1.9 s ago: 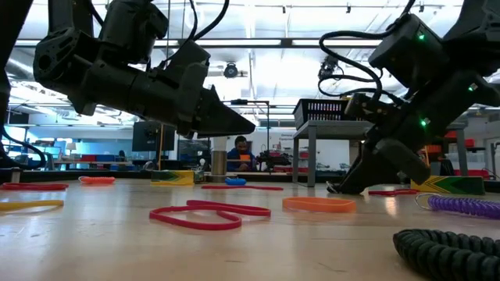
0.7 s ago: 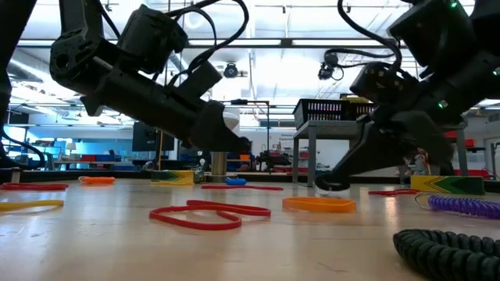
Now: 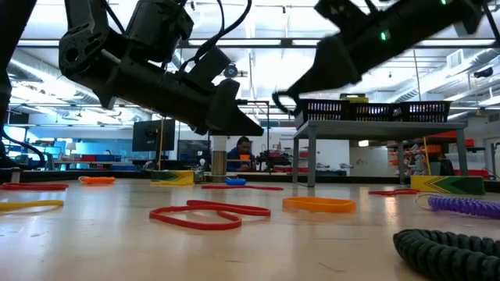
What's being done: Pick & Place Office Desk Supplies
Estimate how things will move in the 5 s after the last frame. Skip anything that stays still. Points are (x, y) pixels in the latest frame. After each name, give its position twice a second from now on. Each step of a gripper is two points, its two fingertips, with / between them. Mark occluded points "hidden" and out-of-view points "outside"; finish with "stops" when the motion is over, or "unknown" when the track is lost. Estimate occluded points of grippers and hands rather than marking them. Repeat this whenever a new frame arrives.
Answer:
black coiled band: (287, 102) (300, 72) (311, 102) hidden hidden hidden hidden hidden hidden hidden hidden
Crayola crayon box: (172, 177) (172, 177) (172, 177) (172, 177) (172, 177) (172, 177) (172, 177) (172, 177) (172, 177) (171, 176) (173, 160)
robot's left gripper: (260, 130)/(262, 130) (260, 131)/(262, 131) (260, 130)/(262, 130) (261, 129)/(262, 129) (261, 129)/(262, 129) (262, 128)/(264, 128) (233, 115)/(233, 115) (198, 143)/(202, 144) (192, 166)/(201, 168) (195, 173)/(197, 174) (181, 146)/(181, 146)
robot's right gripper: (288, 92)/(289, 92) (300, 65)/(300, 65) (310, 94)/(310, 94) (309, 102)/(312, 101) (318, 91)/(322, 90) (342, 100)/(342, 100) (379, 123)/(379, 123) (375, 118)/(375, 118) stops

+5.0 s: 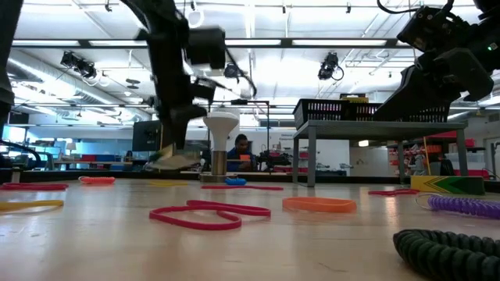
Crayola crayon box: (173, 160) (255, 119) (299, 80) (312, 69) (297, 142) (283, 169) (272, 180) (270, 181) (286, 165) (306, 140) (308, 113)
robot's left gripper: (181, 146)/(181, 146) (245, 99)/(245, 98) (293, 47)/(293, 47) (299, 34)/(299, 34) (306, 29)/(306, 28) (296, 80)/(296, 80) (212, 149)/(207, 164) (233, 151)/(228, 169) (263, 128)/(263, 128) (288, 103)/(288, 103) (276, 87)/(278, 91)
robot's right gripper: (374, 117)/(374, 116) (371, 106)/(371, 106) (347, 107)/(352, 106) (311, 109)/(335, 95) (294, 111)/(309, 94) (298, 129)/(304, 121) (301, 132)/(303, 128) (301, 132)/(303, 128) (304, 134)/(305, 127) (297, 134)/(303, 124) (298, 142)/(299, 139)

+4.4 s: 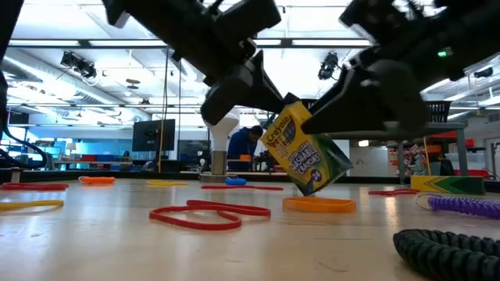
Crayola crayon box: (305, 146) (307, 119) (309, 91) (311, 64) (311, 47) (310, 36) (308, 35) (305, 68) (301, 100) (299, 119) (301, 117)
robot's left gripper: (284, 107)/(284, 107) (282, 98)/(283, 101) (248, 101)/(253, 102) (278, 88)/(287, 75) (286, 77)/(293, 60) (288, 63)/(294, 36) (295, 53)/(303, 32) (302, 55)/(306, 49) (283, 130)/(286, 130) (282, 141)/(284, 141) (283, 139)/(285, 140)
robot's right gripper: (301, 129)/(304, 117) (294, 138)/(296, 135) (306, 111)/(306, 114) (296, 49)/(294, 56) (297, 30)/(295, 37) (297, 20)/(296, 28) (294, 6)/(293, 15) (296, 7)/(295, 19) (330, 31)/(335, 38) (322, 54)/(314, 62) (309, 88)/(298, 96)

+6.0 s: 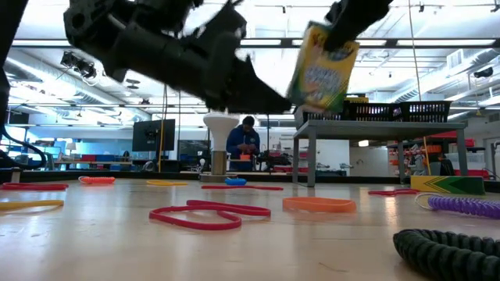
Crayola crayon box: (323, 69) (360, 33) (360, 72) (359, 97) (357, 99) (357, 101) (357, 107) stops
robot's left gripper: (284, 109)/(290, 106) (284, 97)/(286, 94) (250, 95)/(250, 94) (249, 99)/(249, 99) (249, 101)/(249, 100) (249, 101)/(249, 100) (249, 100)/(249, 100) (249, 101)/(249, 100) (248, 104)/(248, 104) stops
robot's right gripper: (324, 53)/(321, 55) (359, 24)/(358, 24) (359, 68)/(359, 68) (358, 98)/(357, 97) (355, 97)/(353, 96) (358, 98)/(356, 95) (354, 95)/(354, 90) (357, 94)/(356, 91) (361, 116)/(361, 115) (361, 121)/(361, 121) (364, 111)/(364, 111)

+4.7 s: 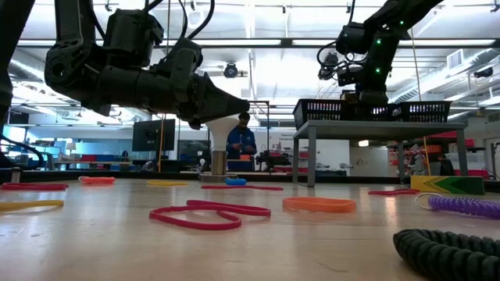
yellow rubber band: (30, 205) (30, 205) (30, 205) (30, 205) (30, 205) (30, 205) (30, 205) (30, 205) (31, 205) (31, 205) (29, 190)
robot's left gripper: (248, 106)/(248, 105) (248, 105)/(249, 105) (244, 113)/(244, 113) (229, 144)/(229, 144) (167, 147)/(159, 147) (37, 172)/(11, 174) (3, 201)/outside outside (92, 115)/(92, 115) (16, 182)/outside outside
robot's right gripper: (361, 121)/(361, 121) (369, 95)/(369, 95) (343, 37)/(343, 37) (351, 69)/(351, 69) (380, 83)/(380, 83) (379, 93)/(379, 93) (380, 92)/(380, 92) (380, 92)/(380, 92) (377, 82)/(377, 83) stops

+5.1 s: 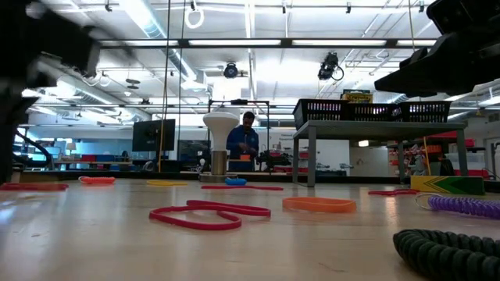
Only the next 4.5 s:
yellow rubber band: (28, 187) (137, 159) (246, 130) (292, 124) (293, 130) (287, 133) (282, 135) (320, 109) (383, 66) (395, 76)
robot's left gripper: outside (165, 97)/(165, 97) (265, 104)/(265, 104) (271, 73)/(271, 73) (281, 76)/(281, 76) (289, 74)/(289, 73) (288, 74)/(289, 72) (277, 78)/(283, 69) (269, 84)/(272, 78) (270, 82)/(272, 75)
robot's right gripper: (379, 83)/(376, 84) (381, 80)/(377, 81) (380, 79)/(376, 80) (366, 85)/(360, 89) (310, 95)/(306, 104) (280, 92)/(282, 100) (281, 99)/(281, 99) (307, 71)/(307, 71) (368, 28)/(368, 28) (402, 50)/(402, 50)

